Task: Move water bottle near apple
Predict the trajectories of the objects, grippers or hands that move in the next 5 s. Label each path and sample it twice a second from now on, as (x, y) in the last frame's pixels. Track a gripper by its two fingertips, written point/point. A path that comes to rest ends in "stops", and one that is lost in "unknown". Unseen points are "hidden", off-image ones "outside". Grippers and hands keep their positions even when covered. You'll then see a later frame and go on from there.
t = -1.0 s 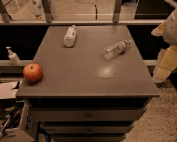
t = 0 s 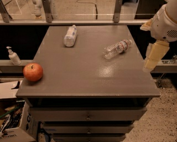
clear water bottle with red-edged label: (117, 49) (117, 49) (117, 49) (117, 49) (117, 49) (115, 47) (111, 47) (105, 47) (98, 54) (97, 59) (90, 61)
robot gripper: (146, 71)/(140, 28) (139, 64)/(130, 28) (133, 61)/(122, 30) (128, 59)/(116, 32) (125, 60)/(111, 34) (119, 54)/(112, 40) (113, 53)/(109, 42) (107, 53)/(104, 43) (100, 60)/(97, 49) (98, 65)/(95, 54) (91, 67)/(88, 56)

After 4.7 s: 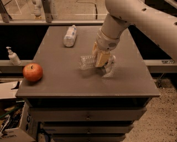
clear water bottle with red-edged label: (97, 61) (87, 62) (78, 62) (69, 64) (62, 67) (59, 68) (58, 68) (58, 67) (59, 69) (61, 73) (62, 74)
red apple: (33, 72) (33, 72) (33, 72) (33, 72) (31, 72) (29, 73) stops
robot gripper: (97, 67)/(94, 55) (88, 67)/(85, 56) (80, 68)/(76, 57) (71, 70)/(68, 59) (65, 73)/(62, 62) (61, 75)/(59, 63) (61, 74)/(59, 63) (61, 74)/(59, 63) (64, 79)/(57, 59) (68, 83)/(55, 52) (73, 79)/(59, 47)

